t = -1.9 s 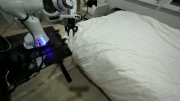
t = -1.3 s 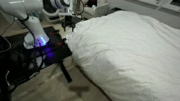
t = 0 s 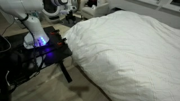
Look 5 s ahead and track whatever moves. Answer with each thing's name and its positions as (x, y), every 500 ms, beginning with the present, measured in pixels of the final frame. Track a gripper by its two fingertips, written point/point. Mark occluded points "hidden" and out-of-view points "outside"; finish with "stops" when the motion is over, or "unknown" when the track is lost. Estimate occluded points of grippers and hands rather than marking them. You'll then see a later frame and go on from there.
gripper: (74, 24)/(69, 24) (76, 23)/(71, 23) (78, 25)/(73, 24) (81, 28)/(77, 27) (84, 27)/(79, 26) (84, 27)/(79, 26) (83, 30)/(80, 29) (82, 32)/(81, 31) (80, 30)/(80, 30) (76, 26)/(76, 26) (76, 26)/(75, 26)

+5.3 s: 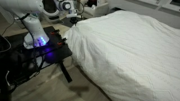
gripper: (75, 26)/(75, 26) (67, 23)/(65, 23) (64, 21)/(58, 21) (68, 25)/(62, 26) (67, 28)/(63, 29) (70, 27)/(67, 28) (73, 26)/(70, 28) (76, 26)/(74, 28) (77, 27)/(75, 28) (77, 28)/(76, 28) (76, 27)/(76, 27)

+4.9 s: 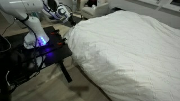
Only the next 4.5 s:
gripper: (76, 27)/(76, 27) (72, 24)/(72, 24) (69, 21)/(68, 21) (66, 20)/(64, 20) (59, 17)/(55, 16) (64, 16)/(59, 15) (70, 14)/(64, 14) (74, 11)/(69, 11) (78, 9)/(73, 9) (79, 10)/(73, 9)

